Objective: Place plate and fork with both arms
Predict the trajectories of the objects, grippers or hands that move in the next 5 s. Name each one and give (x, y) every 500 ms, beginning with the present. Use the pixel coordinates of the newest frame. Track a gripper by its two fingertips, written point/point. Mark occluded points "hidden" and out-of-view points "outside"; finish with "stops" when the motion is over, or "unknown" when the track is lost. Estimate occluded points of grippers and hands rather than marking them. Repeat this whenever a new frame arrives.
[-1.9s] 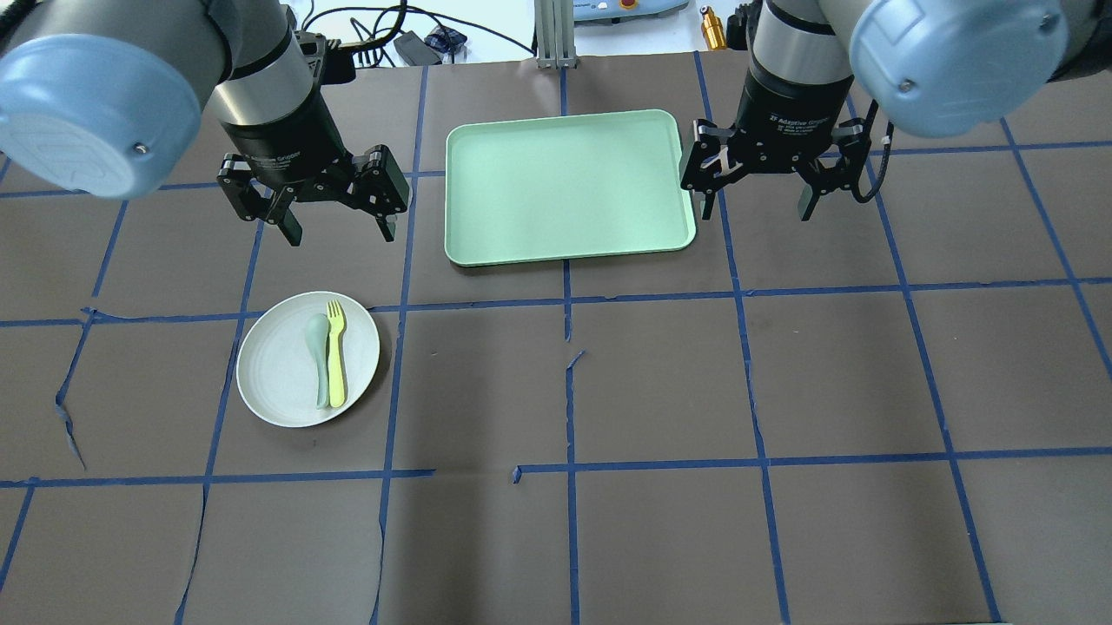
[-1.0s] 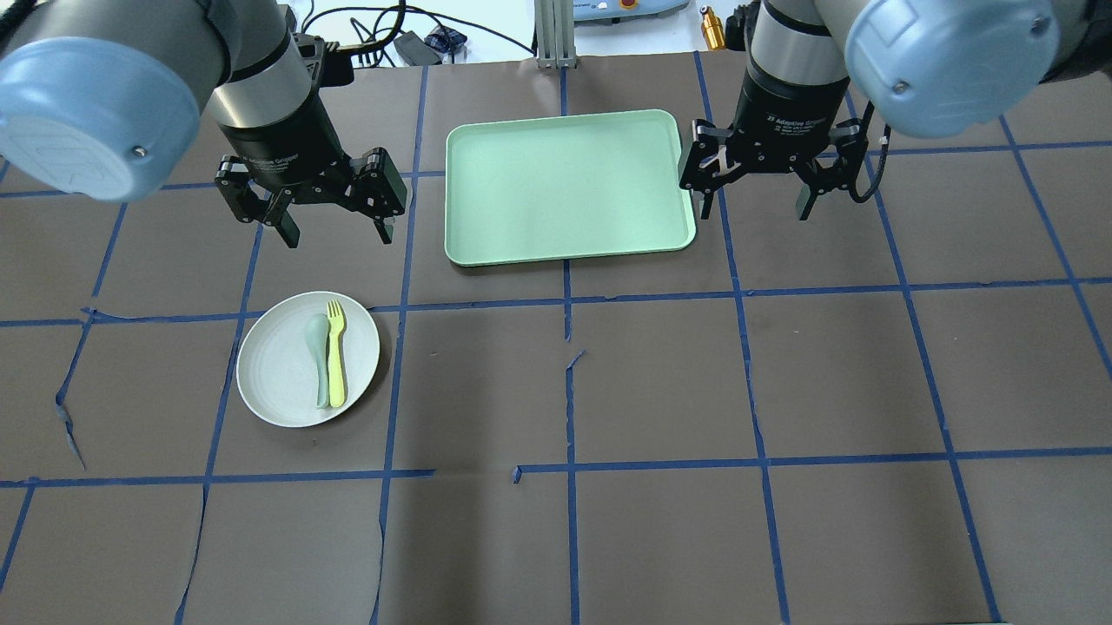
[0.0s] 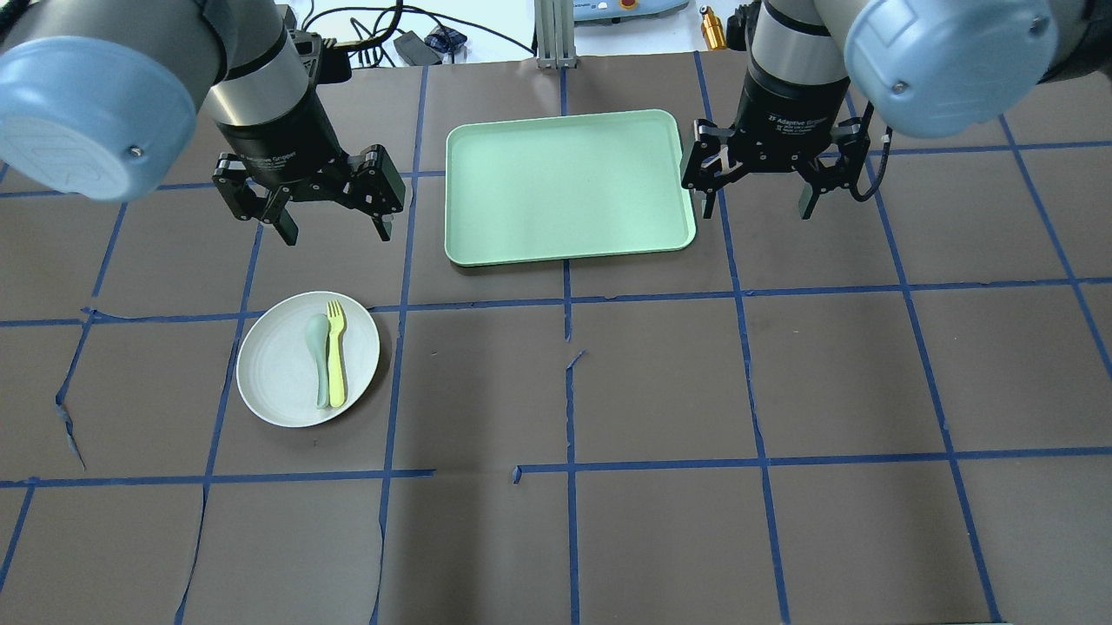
white round plate: (308, 359) (308, 359) (308, 359) (308, 359) (306, 360) (304, 362) (301, 364) (296, 352) (302, 297) (356, 248) (478, 194)
yellow plastic fork: (335, 354) (335, 354) (335, 354) (335, 354) (334, 355) (332, 357) (329, 359) (326, 351) (331, 300) (383, 249) (499, 196)
pale green spoon: (318, 356) (318, 356) (318, 356) (318, 356) (317, 357) (315, 359) (313, 361) (308, 353) (313, 300) (364, 252) (481, 202)
robot's left gripper: (301, 240)/(386, 235) (303, 244)/(387, 239) (233, 259)/(312, 249) (182, 307)/(248, 291) (210, 360)/(261, 346) (228, 386)/(270, 377) (233, 393)/(257, 389) (230, 369)/(235, 368) (237, 302)/(240, 302) (355, 212)/(358, 210) (462, 180)/(465, 178)

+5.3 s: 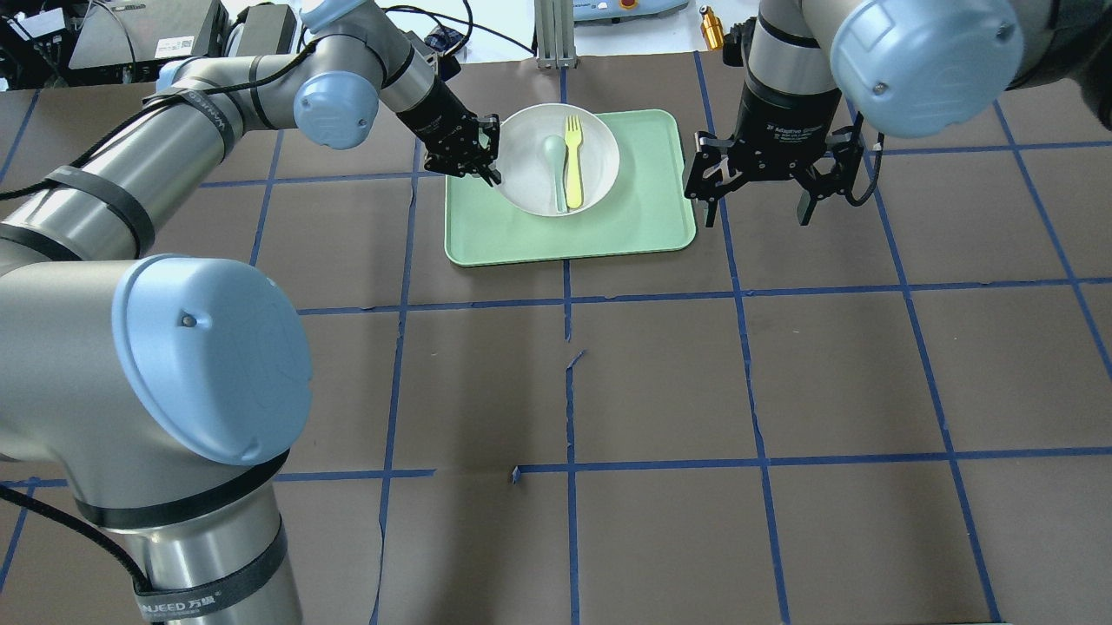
white round plate: (556, 160) (567, 165) (572, 176) stops
yellow plastic fork: (573, 161) (585, 167) (589, 177) (589, 179) (589, 180) (589, 181) (589, 181) (589, 181) (589, 181) (589, 178) (596, 164)
pale green spoon: (556, 170) (568, 176) (573, 186) (573, 187) (573, 189) (573, 189) (573, 189) (568, 190) (563, 191) (558, 191) (554, 191)
robot's left gripper: (496, 182)/(499, 181) (513, 191)/(515, 190) (512, 197)/(515, 196) (474, 181)/(503, 171) (358, 168)/(418, 168) (335, 186)/(397, 189) (336, 191)/(398, 194) stops
robot's right gripper: (713, 221)/(798, 220) (713, 220)/(798, 219) (712, 217)/(796, 216) (692, 173)/(771, 174) (650, 130)/(715, 131) (593, 145)/(630, 146) (580, 176)/(609, 176) (581, 190)/(607, 189) (582, 197)/(607, 196) (590, 199)/(600, 199) (590, 176)/(597, 176)

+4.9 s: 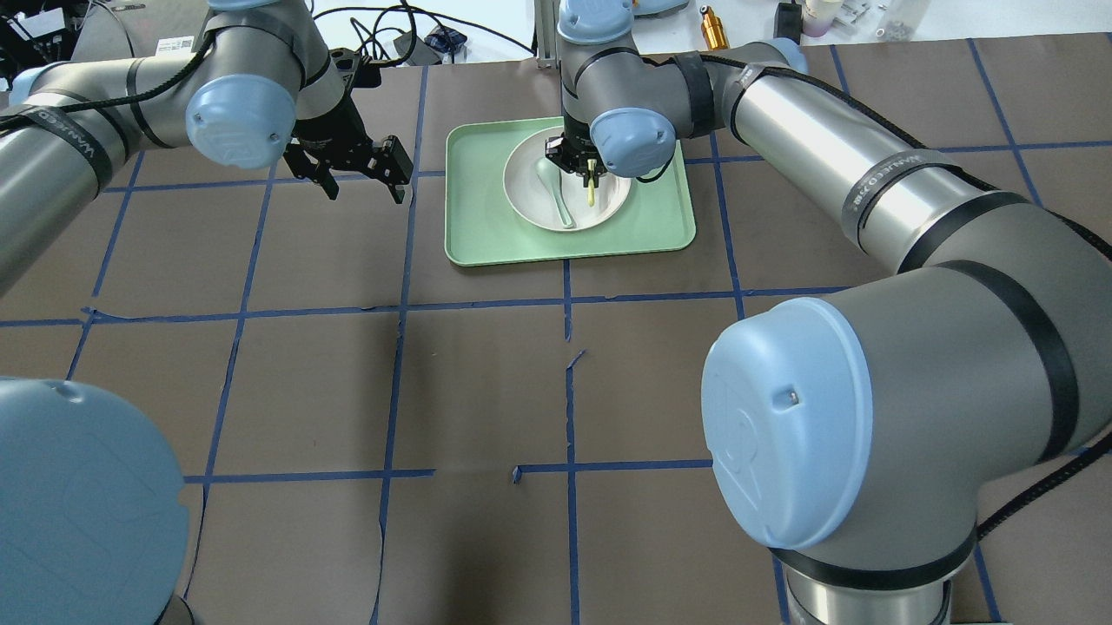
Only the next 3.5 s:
yellow plastic fork: (591, 170) (620, 147) (654, 169) (659, 176) stops
robot's left gripper: (338, 196)/(398, 199) (326, 192)/(386, 194) (324, 190)/(385, 192) (323, 187)/(385, 190) (317, 183)/(380, 186) (306, 195)/(377, 193) (308, 206)/(387, 201) (307, 204)/(386, 199)
robot's right gripper: (591, 183)/(597, 183) (624, 149)/(630, 149) (650, 183)/(656, 183) (640, 185)/(670, 184) (643, 160)/(703, 157) (689, 165)/(762, 157) (705, 177)/(790, 170) (696, 179)/(783, 175)

